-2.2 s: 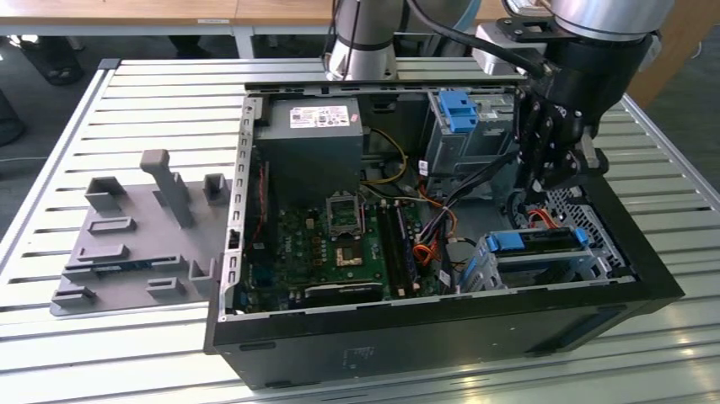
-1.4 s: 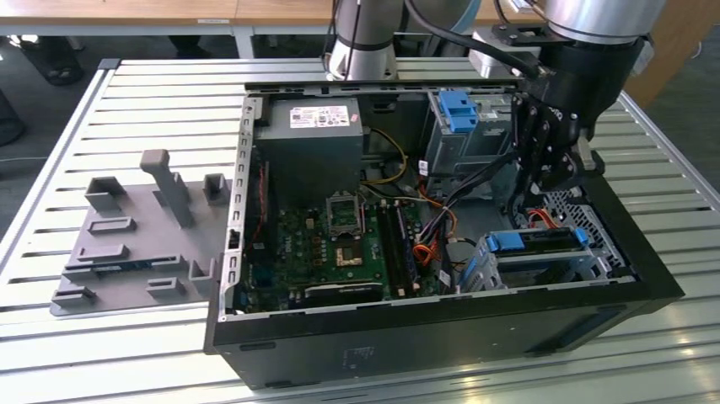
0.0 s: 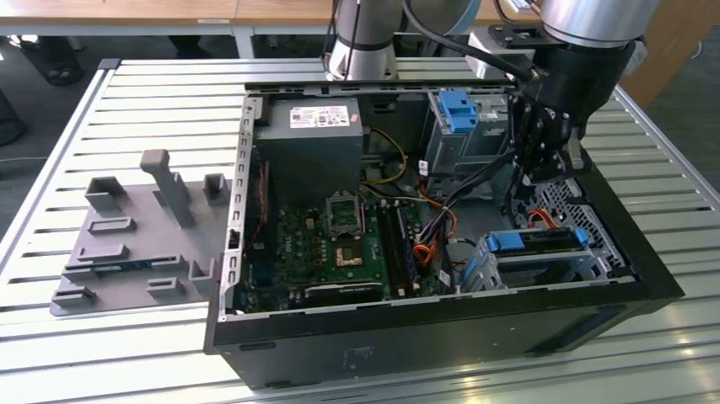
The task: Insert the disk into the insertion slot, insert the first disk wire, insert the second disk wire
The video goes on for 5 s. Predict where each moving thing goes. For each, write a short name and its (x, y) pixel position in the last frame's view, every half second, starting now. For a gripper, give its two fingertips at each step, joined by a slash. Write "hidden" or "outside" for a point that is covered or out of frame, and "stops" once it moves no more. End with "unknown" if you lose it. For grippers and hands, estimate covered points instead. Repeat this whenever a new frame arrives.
gripper: (519, 191)/(521, 194) (520, 193)/(522, 197) (524, 203)/(525, 207) (526, 209)/(528, 213) (527, 211)/(529, 215) (527, 212)/(528, 215) (527, 213)/(529, 217) (524, 206)/(526, 210) (527, 211)/(528, 215) (529, 216)/(530, 220) (529, 219)/(531, 224)

